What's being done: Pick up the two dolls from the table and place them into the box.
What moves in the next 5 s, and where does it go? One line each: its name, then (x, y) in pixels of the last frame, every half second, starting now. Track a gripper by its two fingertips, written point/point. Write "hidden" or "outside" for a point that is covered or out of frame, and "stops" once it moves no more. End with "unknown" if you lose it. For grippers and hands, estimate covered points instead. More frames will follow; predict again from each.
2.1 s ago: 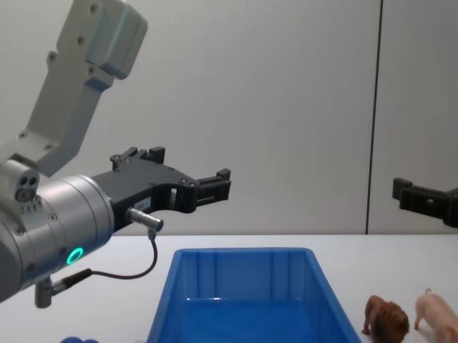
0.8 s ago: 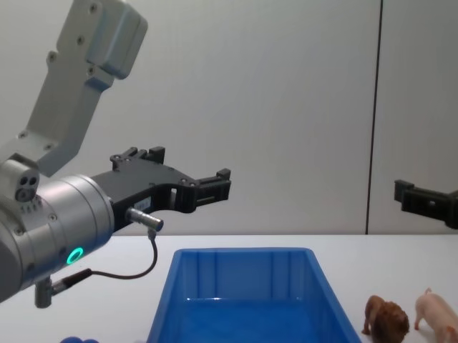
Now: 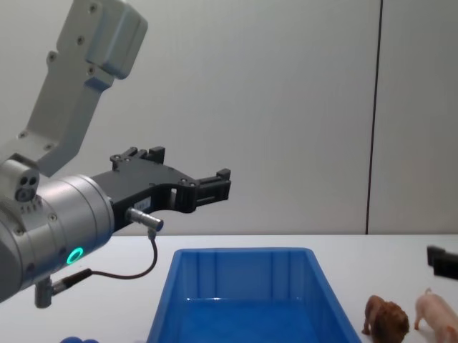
pink toy pig: (438, 317) (438, 317) (438, 317) (434, 315) (431, 287) (402, 242) (337, 217) (278, 291) (258, 342) stops
right gripper: (433, 256)/(457, 242) (429, 299)/(457, 282) (421, 328)/(457, 310) (434, 334)/(457, 326) (433, 303)/(457, 296) (403, 259)/(432, 251) (340, 233)/(369, 225) (271, 234)/(311, 223) (253, 236)/(306, 224) (291, 238)/(349, 225) (330, 256)/(390, 242)

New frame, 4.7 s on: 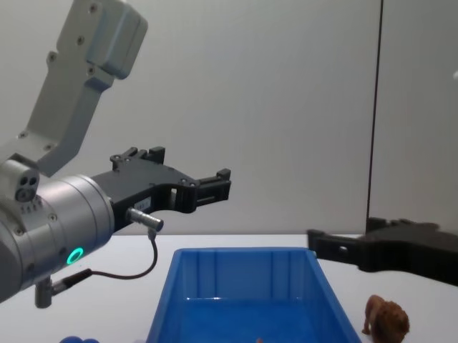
pink toy pig: (258, 342) (258, 342) (258, 342) (258, 342) (258, 342) (258, 342) (258, 342) (242, 341) (230, 341) stops
brown toy lion: (386, 321) (386, 321) (386, 321) (386, 321) (384, 315) (370, 280) (325, 218) (293, 286) (268, 340) stops
left gripper: (158, 154)/(224, 177) (158, 154)/(224, 177) (158, 154)/(224, 177) (158, 154)/(224, 177) (158, 154)/(224, 177) (158, 154)/(224, 177) (158, 154)/(224, 177) (158, 154)/(224, 177) (158, 154)/(224, 177) (155, 155)/(221, 178) (137, 165)/(204, 187)
right gripper: (313, 239)/(373, 227) (341, 268)/(402, 252) (369, 296)/(431, 277) (365, 315)/(414, 297) (367, 312)/(396, 300) (356, 275)/(385, 263) (315, 211)/(345, 200) (291, 216)/(338, 201) (287, 220)/(347, 204) (347, 224)/(411, 209) (372, 224)/(438, 209)

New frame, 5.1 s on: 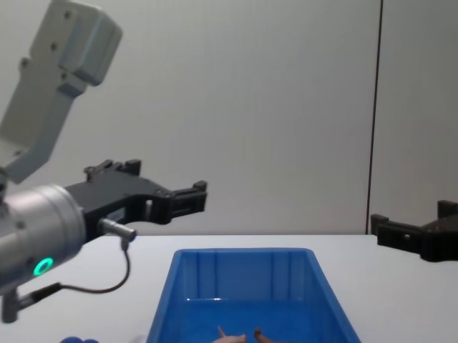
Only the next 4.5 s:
blue doll: (77, 342) (77, 342) (77, 342) (77, 342) (77, 342) (74, 339) (87, 307) (150, 218) (213, 317) (196, 322)
left gripper: (134, 166)/(201, 189) (96, 219)/(164, 238) (59, 271)/(128, 288) (47, 311)/(113, 321) (52, 342)/(112, 342) (56, 332)/(82, 338) (69, 294)/(92, 299) (133, 208)/(152, 212) (192, 159)/(226, 167) (208, 139)/(267, 154)

